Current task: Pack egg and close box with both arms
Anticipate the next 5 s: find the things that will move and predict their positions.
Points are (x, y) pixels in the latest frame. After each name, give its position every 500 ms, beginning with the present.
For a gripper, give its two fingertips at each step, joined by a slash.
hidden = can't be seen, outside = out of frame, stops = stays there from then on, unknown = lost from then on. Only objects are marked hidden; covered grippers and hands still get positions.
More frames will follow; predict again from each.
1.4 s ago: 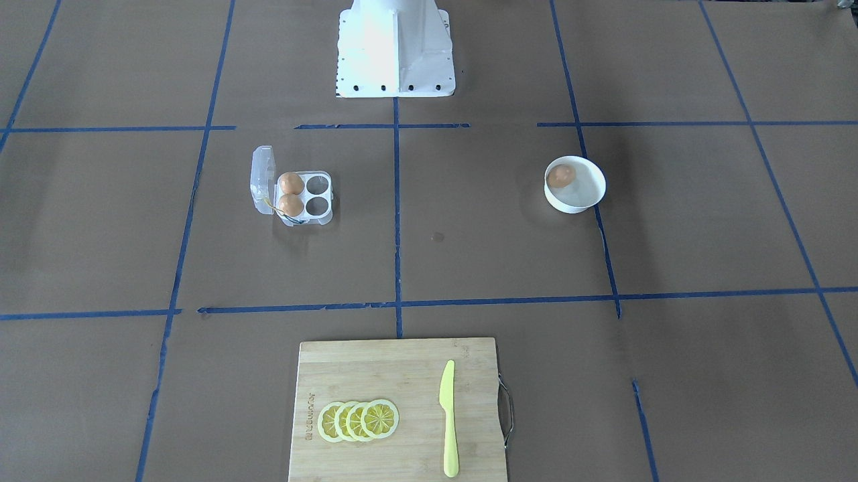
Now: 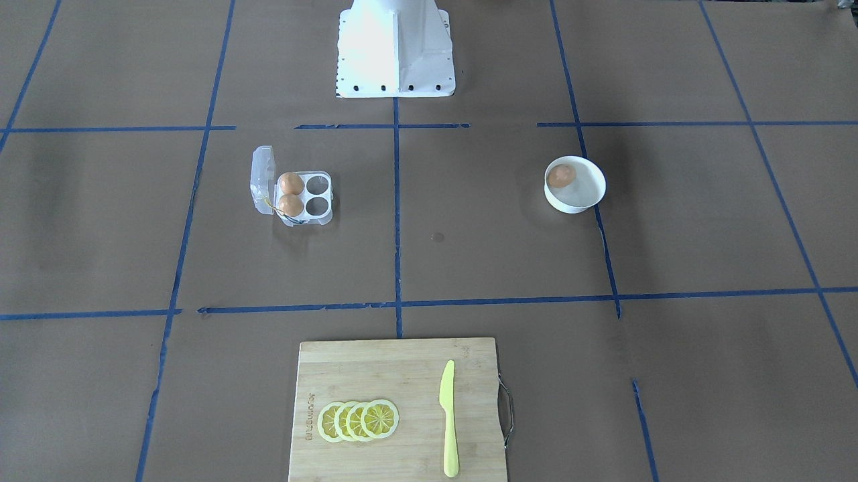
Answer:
robot's left gripper: outside outside outside/(808, 196) (707, 201)/(664, 163) (634, 195)/(594, 168) (599, 186)/(581, 172) (593, 183)/(570, 164) (582, 182)/(560, 164) (575, 185)/(554, 167) (573, 186)/(556, 171) (584, 191)/(567, 175)

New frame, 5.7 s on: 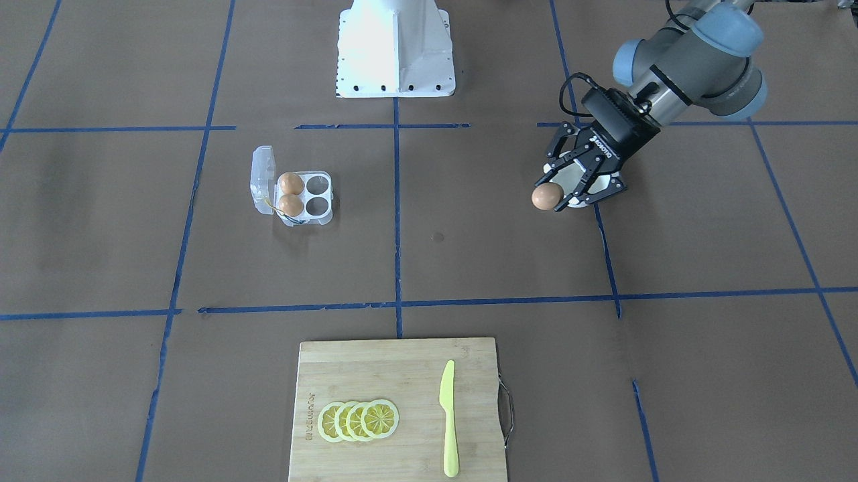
brown egg: (546, 197) (471, 187) (397, 177) (322, 168) (311, 169) (306, 170) (309, 180) (313, 194) (316, 204) stops
robot's left gripper: (557, 208)/(541, 188) (454, 194)/(442, 171) (367, 184)/(356, 165) (329, 180)/(319, 162) (315, 182)/(305, 164) (314, 183)/(305, 165) (315, 184)/(304, 164) (319, 186)/(304, 158) (321, 187)/(303, 155) (334, 193)/(307, 156) (409, 207)/(374, 175)

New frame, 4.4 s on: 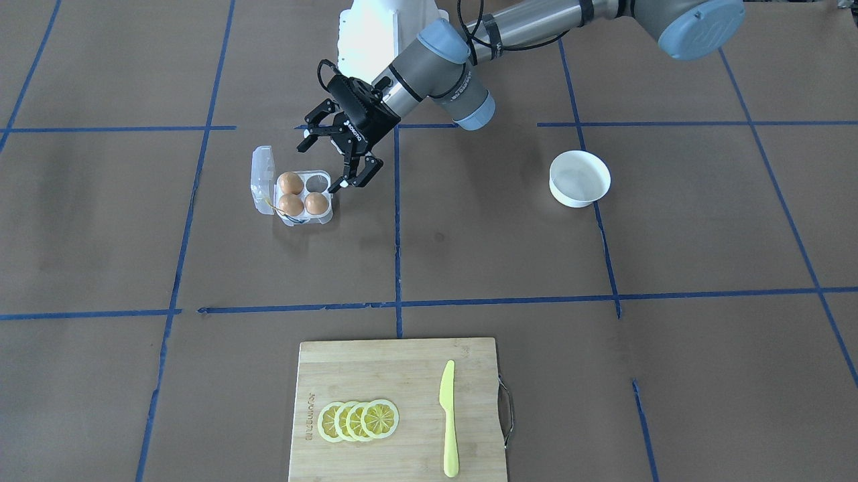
robot's left gripper: (329, 189)/(302, 152) (391, 203)/(358, 170) (559, 241)/(511, 210) (766, 263)/(705, 242) outside/(822, 221) outside outside outside outside outside outside
robot's right gripper: outside outside outside outside (44, 203)/(44, 203) (157, 164)/(157, 164) (245, 165)/(245, 165) (303, 163)/(302, 163) (266, 183)/(266, 183) (130, 212)/(130, 212) outside

